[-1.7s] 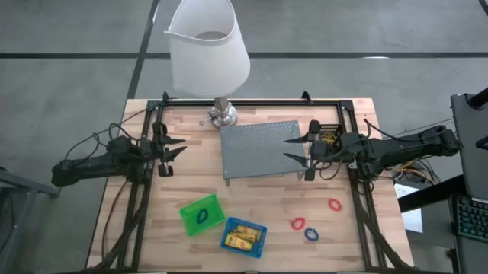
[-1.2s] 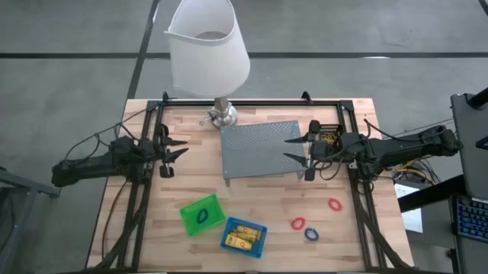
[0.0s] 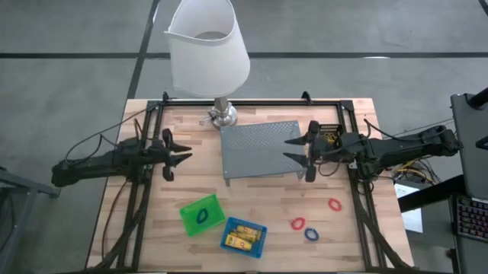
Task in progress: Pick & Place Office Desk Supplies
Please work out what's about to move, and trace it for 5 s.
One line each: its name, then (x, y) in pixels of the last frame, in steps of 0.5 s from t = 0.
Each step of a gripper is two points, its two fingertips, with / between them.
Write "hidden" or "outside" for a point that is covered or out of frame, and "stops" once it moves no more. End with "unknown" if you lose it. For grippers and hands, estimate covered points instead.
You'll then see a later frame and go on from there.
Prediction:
red coiled cable: (298, 223) (298, 223) (298, 223) hidden hidden hidden hidden hidden hidden hidden (252, 193)
robot's left gripper: (192, 149)/(193, 154) (191, 158)/(192, 163) stops
robot's right gripper: (283, 153)/(284, 142) (290, 164)/(292, 156) (301, 189)/(308, 184) (304, 209)/(313, 206) (302, 218)/(311, 215) (300, 222)/(309, 220) (304, 221)/(310, 220) (306, 220)/(307, 220) (296, 202)/(297, 202) (274, 181)/(275, 180) (254, 185)/(254, 184)

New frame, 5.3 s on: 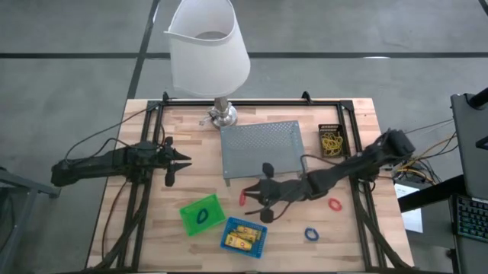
red coiled cable: (242, 198) (224, 207) (209, 215) (206, 216) (213, 215) stops
robot's right gripper: (243, 192)/(243, 190) (224, 202)/(225, 200) (209, 209)/(210, 208) (206, 211)/(206, 209) (212, 209)/(212, 208) (210, 211)/(212, 205) (207, 212)/(209, 205) (231, 212)/(235, 206) (277, 227)/(282, 224) (305, 233)/(310, 231) (316, 230)/(320, 229)

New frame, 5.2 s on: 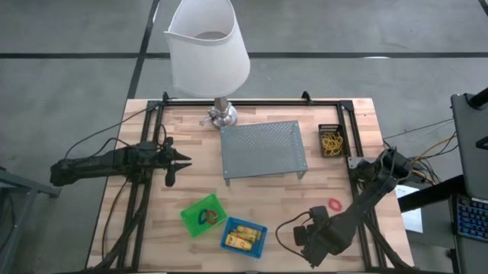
blue coiled cable: hidden hidden hidden hidden hidden (288, 221) (260, 212) (239, 213) (218, 214) (205, 215) (206, 215)
robot's right gripper: (315, 233)/(320, 232) (317, 232)/(321, 232) (315, 233)/(319, 233) (315, 235)/(316, 235) (312, 238)/(313, 238) (294, 221)/(295, 220) (264, 209)/(265, 208) (236, 202)/(236, 201) (222, 208)/(222, 206) (205, 209)/(205, 208) (208, 209)/(208, 208)

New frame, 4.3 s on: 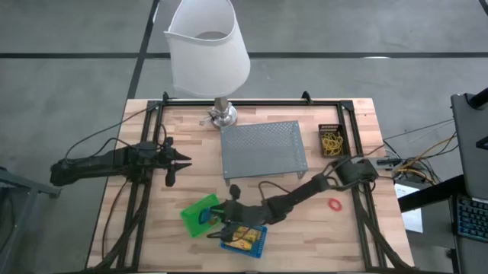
robot's right gripper: (207, 209)/(208, 207) (207, 207)/(207, 206) (209, 210)/(209, 209) (207, 210)/(208, 208) (206, 211)/(209, 206) (216, 206)/(219, 201) (271, 197)/(275, 194) (310, 208)/(316, 207) (326, 208)/(332, 206) stops

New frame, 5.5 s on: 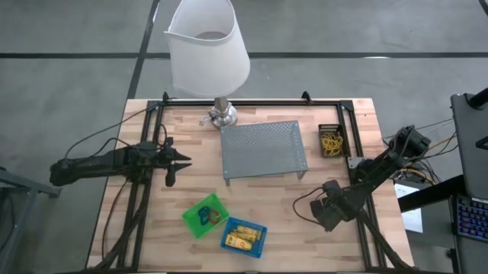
red coiled cable: hidden hidden hidden hidden (279, 192) (253, 196) (230, 197) (213, 206) hidden hidden hidden
robot's right gripper: (328, 204)/(332, 203) (328, 204)/(330, 203) (327, 205)/(328, 205) (307, 201)/(308, 200) (277, 194)/(278, 193) (252, 200)/(252, 199) (230, 203)/(230, 201) (206, 212)/(206, 211) (207, 212)/(208, 211) stops

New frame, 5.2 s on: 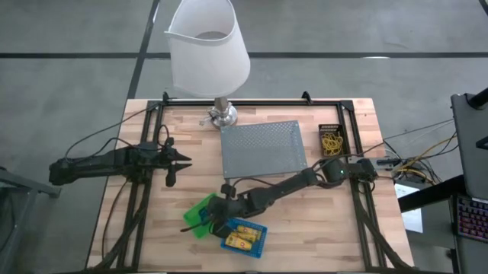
robot's right gripper: (210, 212)/(210, 211) (208, 215)/(210, 209) (200, 213)/(201, 206) (197, 208)/(198, 203) (191, 216)/(191, 210) (185, 218)/(185, 213) (185, 210)/(184, 206) (192, 204)/(191, 200) (236, 174)/(237, 170) (281, 164)/(284, 157) (281, 165)/(284, 156)

